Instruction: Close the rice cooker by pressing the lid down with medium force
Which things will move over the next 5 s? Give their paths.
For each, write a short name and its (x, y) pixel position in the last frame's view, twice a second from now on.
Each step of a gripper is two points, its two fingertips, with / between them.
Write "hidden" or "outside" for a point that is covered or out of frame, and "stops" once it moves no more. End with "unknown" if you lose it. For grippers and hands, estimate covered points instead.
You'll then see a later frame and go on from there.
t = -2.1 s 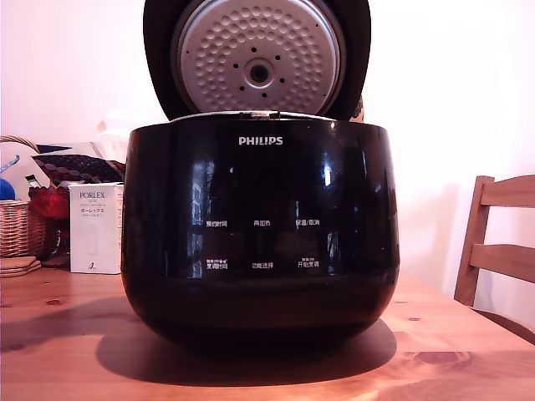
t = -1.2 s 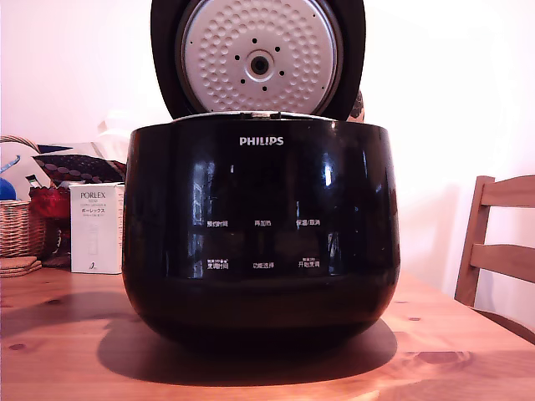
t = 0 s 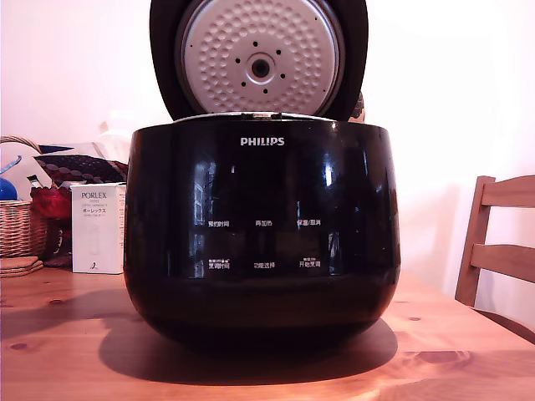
black rice cooker lid: (259, 56) (260, 58) (260, 60) (260, 64) (260, 68) (261, 73) (261, 70) (261, 83) (261, 94) stops
black robot gripper: outside outside outside outside outside (230, 55)/(240, 52) (235, 55)/(245, 51) (248, 68)/(258, 65) (254, 83)/(264, 80) (246, 85)/(256, 82) (211, 83)/(221, 81)

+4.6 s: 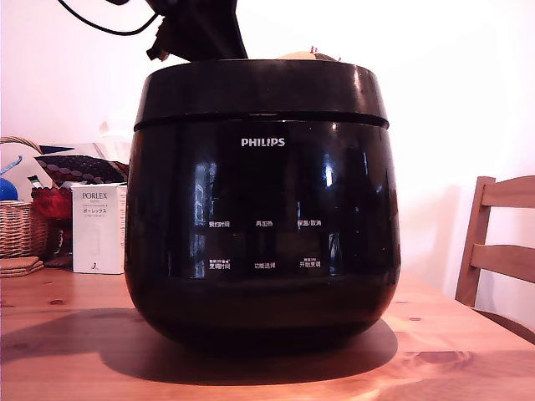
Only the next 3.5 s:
black robot gripper: (244, 84)/(254, 82) (202, 83)/(213, 80) (190, 83)/(201, 80) (209, 85)/(219, 83) (220, 84)/(230, 82) outside outside outside

